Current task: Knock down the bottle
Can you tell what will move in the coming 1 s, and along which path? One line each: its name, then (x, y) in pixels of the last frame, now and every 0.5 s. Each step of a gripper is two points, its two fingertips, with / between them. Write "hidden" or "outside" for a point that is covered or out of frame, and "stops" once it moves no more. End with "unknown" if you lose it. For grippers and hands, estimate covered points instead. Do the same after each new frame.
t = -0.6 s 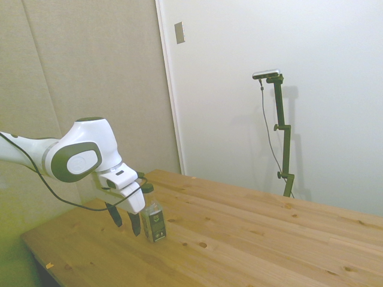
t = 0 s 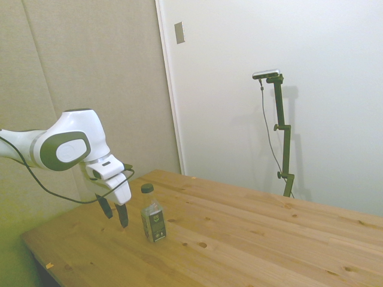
gripper: (124, 222)/(110, 214) (122, 206)/(114, 201) (133, 201)/(130, 198)

